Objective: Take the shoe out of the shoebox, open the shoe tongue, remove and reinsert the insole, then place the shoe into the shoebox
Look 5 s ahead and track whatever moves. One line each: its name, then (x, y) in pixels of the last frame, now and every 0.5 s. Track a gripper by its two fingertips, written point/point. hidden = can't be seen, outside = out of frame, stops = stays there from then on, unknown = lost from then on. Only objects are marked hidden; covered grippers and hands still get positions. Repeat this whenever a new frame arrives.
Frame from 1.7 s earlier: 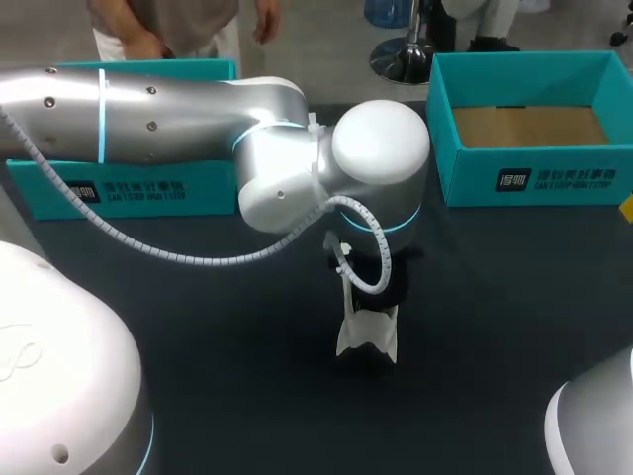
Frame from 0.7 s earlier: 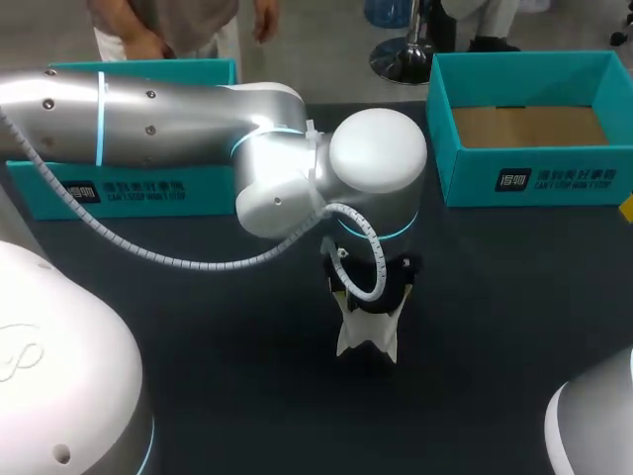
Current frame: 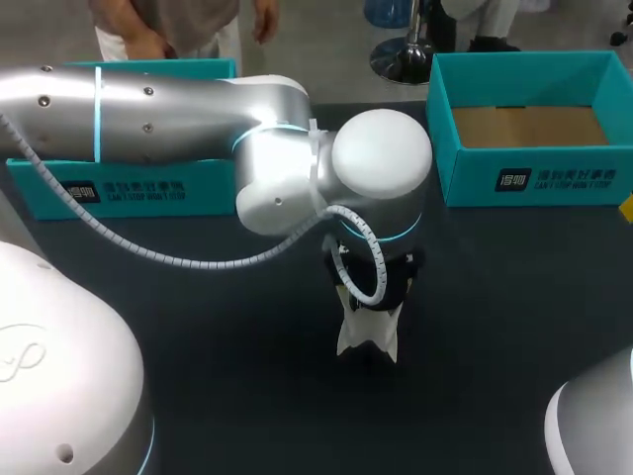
left gripper: (341, 292)/(407, 288) (341, 280)/(405, 276) (341, 263)/(404, 258) (336, 218)/(400, 213) (327, 186)/(393, 179) (331, 206)/(396, 198) (332, 222)/(396, 214) (334, 232)/(397, 224) (335, 238)/(399, 230) (334, 257)/(395, 240) (337, 260)/(383, 223)

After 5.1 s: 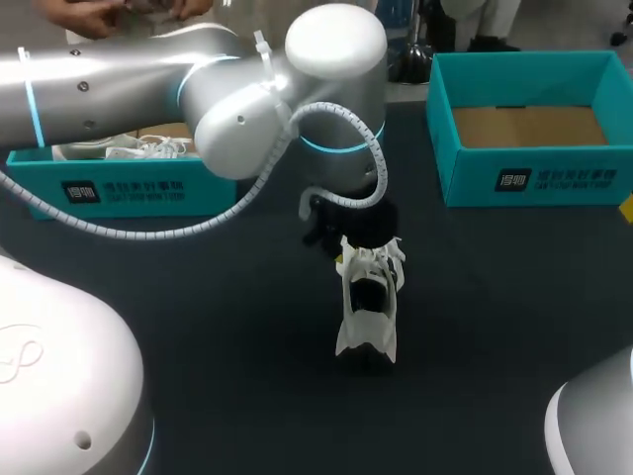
white sneaker with black logo: (369, 290) (369, 290) (369, 290) (369, 290) (369, 290) (369, 290) (372, 288) (378, 284) (376, 258) (372, 227) (370, 219)
left gripper: (338, 261)/(381, 220) (327, 274)/(378, 222) (335, 316)/(375, 254) (343, 351)/(374, 280) (355, 356)/(378, 286) (365, 357)/(381, 294) (371, 353)/(381, 308) (375, 348)/(378, 330) (371, 324)/(373, 312) (368, 293)/(370, 281) (365, 286)/(367, 274)

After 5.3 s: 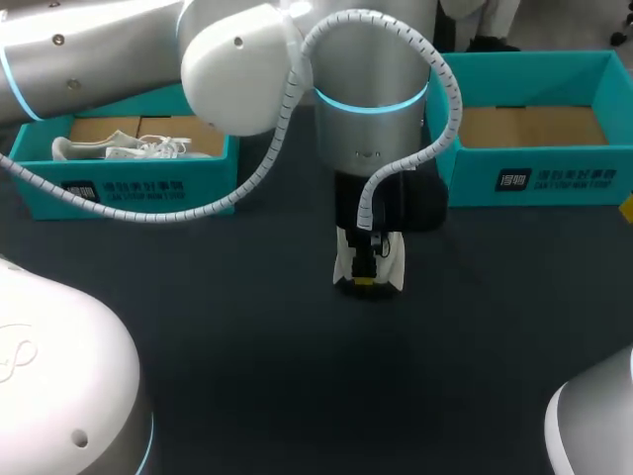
white sneaker with black logo: (369, 218) (369, 218) (364, 213) (328, 184) (261, 131) (215, 99) (189, 80) (170, 67) (118, 36) (96, 26) (89, 24)
left gripper: (364, 285)/(366, 273) (364, 285)/(366, 273) (360, 280)/(362, 269) (329, 249)/(330, 238) (265, 189)/(266, 178) (218, 148)/(219, 138) (191, 124)/(192, 114) (174, 112)/(175, 102) (118, 74)/(119, 65) (91, 61)/(93, 52) (80, 57)/(82, 49)

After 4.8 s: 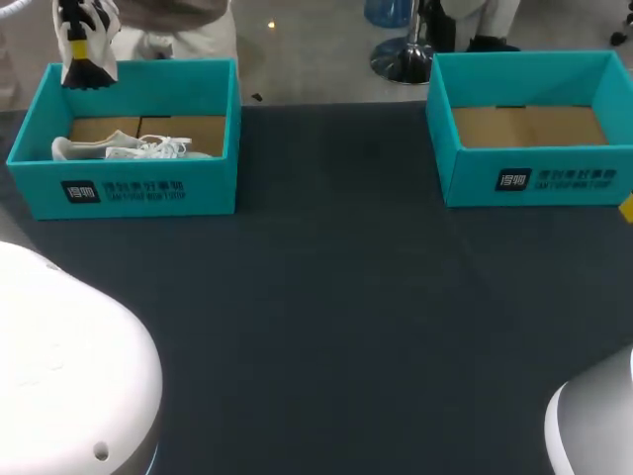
white sneaker with black logo: (89, 25) (89, 24) (111, 25) (120, 34) (127, 48) (127, 56) (126, 61) (125, 67) (128, 77) (131, 86) (135, 96)
left gripper: (80, 57)/(82, 49) (80, 56)/(82, 48) (76, 55)/(82, 49) (56, 60)/(63, 55) (47, 65)/(55, 61) (42, 66)/(50, 63) (38, 66)/(47, 64) (36, 68)/(44, 66) (41, 76)/(49, 74) (45, 84)/(54, 82) (51, 92)/(59, 90)

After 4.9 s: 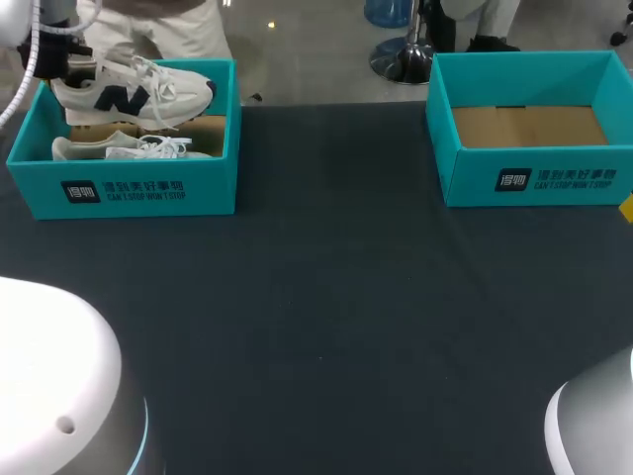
white sneaker with black logo: (133, 94) (139, 105) (144, 116) (149, 125) stops
left gripper: (49, 90)/(57, 88) (56, 101)/(68, 99) (63, 112)/(79, 110) (66, 120)/(88, 118) (57, 116)/(94, 116) (47, 113)/(100, 114) (28, 88)/(84, 89) (15, 81)/(72, 83) (14, 91)/(71, 92) (22, 125)/(77, 124) (28, 142)/(83, 141)

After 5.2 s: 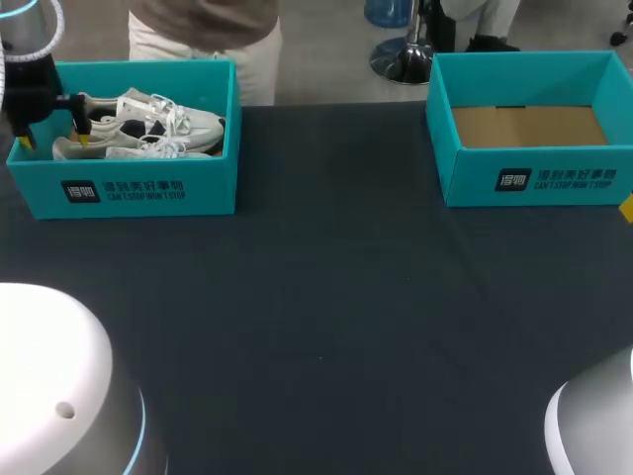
white sneaker with black logo: (135, 164) (135, 164) (135, 164) (137, 164) (133, 146) (122, 114) (114, 83) (112, 71) (120, 68) stops
left gripper: (31, 149)/(85, 147) (36, 157)/(89, 155) (42, 160)/(88, 158) (52, 161)/(73, 159) (45, 142)/(54, 140) (28, 108)/(37, 105) (15, 75)/(25, 72) (11, 62)/(21, 60) (17, 54)/(28, 52) stops

